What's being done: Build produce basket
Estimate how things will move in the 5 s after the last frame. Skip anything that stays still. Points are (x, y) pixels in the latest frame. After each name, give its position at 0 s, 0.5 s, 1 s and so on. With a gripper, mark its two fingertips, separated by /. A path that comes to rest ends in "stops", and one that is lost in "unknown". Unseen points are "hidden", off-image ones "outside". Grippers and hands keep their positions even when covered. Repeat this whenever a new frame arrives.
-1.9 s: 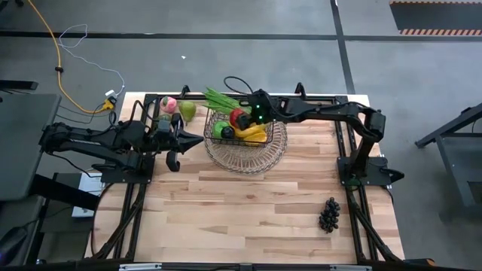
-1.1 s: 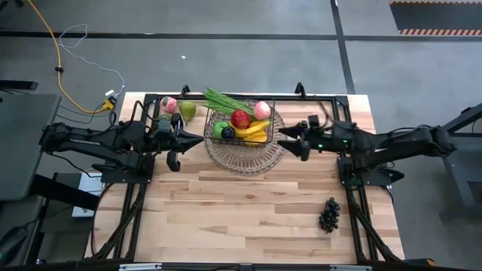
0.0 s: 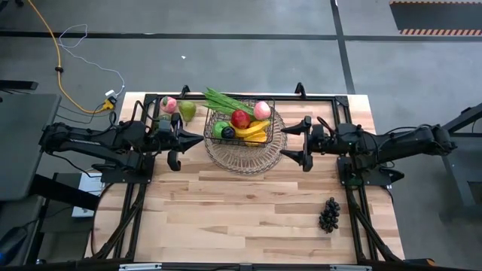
robot's left gripper: (204, 138)/(204, 138) (204, 135)/(204, 138) (204, 134)/(204, 139) (203, 131)/(205, 141) (201, 123)/(206, 141) (202, 124)/(206, 142) (183, 109)/(196, 120) (155, 116)/(168, 129) stops
robot's right gripper: (279, 151)/(280, 132) (279, 150)/(280, 131) (279, 147)/(279, 140) (279, 146)/(279, 146) stops

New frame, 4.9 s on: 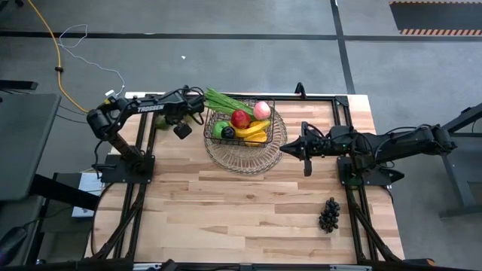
dark green avocado: (164, 121) (164, 121) (164, 121) (164, 121) (172, 116) (194, 110) (203, 137) (204, 147) (207, 140) (212, 131) (218, 121)
robot's left gripper: (163, 115)/(173, 128) (157, 118)/(166, 131) (158, 119)/(167, 132) (158, 121)/(164, 131) (163, 115)/(171, 123) (191, 108)/(198, 114) (208, 137)/(208, 148) (208, 144)/(207, 158) (207, 142)/(207, 155) (212, 118)/(219, 128) (216, 114)/(225, 120)

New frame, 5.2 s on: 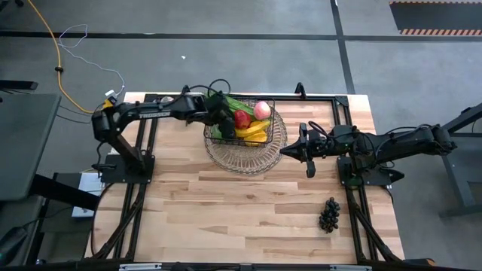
robot's left gripper: (216, 117)/(226, 123) (219, 117)/(228, 123) (212, 112)/(227, 121) (215, 107)/(228, 117) (222, 129)/(226, 148) (218, 144)/(219, 165) (215, 139)/(215, 160) (204, 138)/(204, 154) (203, 137)/(203, 153) (194, 115)/(201, 124) (175, 112)/(188, 115)

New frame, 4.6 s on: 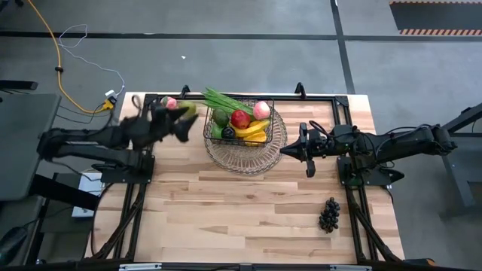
green pear: (188, 111) (188, 111) (188, 111) (186, 110) (185, 110) (184, 110) (183, 104) (181, 89) (188, 93) (209, 123) (226, 147)
robot's left gripper: (190, 108)/(199, 115) (173, 115)/(187, 119) (180, 122)/(193, 126) (182, 124)/(193, 125) (182, 124)/(191, 125) (186, 124)/(188, 124) (185, 125)/(186, 125) (182, 106)/(182, 106) (193, 104)/(193, 104) (210, 138)/(210, 138) (232, 159)/(232, 159)

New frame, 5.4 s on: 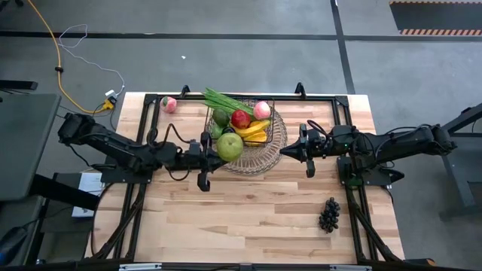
green pear: (229, 147) (229, 147) (247, 116) (258, 117) (259, 124) (260, 135) stops
robot's left gripper: (233, 159)/(233, 159) (233, 159)/(233, 159) (242, 132)/(242, 132) (248, 129)/(248, 129) (246, 131)/(247, 132) (245, 127)/(250, 134) (233, 104)/(237, 114) (209, 133)/(207, 144) (205, 141)/(203, 152) (205, 141)/(204, 152) (204, 146)/(204, 147)

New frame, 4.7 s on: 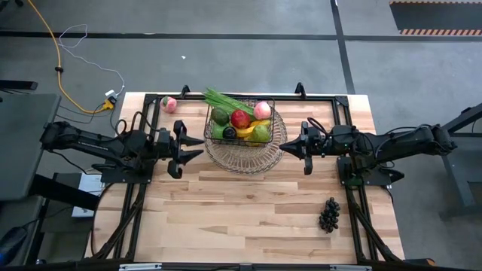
bunch of dark grapes: (329, 215) (329, 215) (329, 215) (329, 215) (329, 215) (329, 215) (329, 215) (329, 215) (329, 215) (326, 213) (313, 205)
robot's right gripper: (279, 147)/(279, 147) (279, 146)/(279, 146) (280, 143)/(279, 139) (281, 154)/(279, 146) (305, 209)/(315, 203) (324, 243)/(338, 240) (324, 234)/(335, 232) (325, 232)/(333, 231) (326, 229)/(333, 228) (329, 228)/(329, 228) (309, 215)/(309, 215)

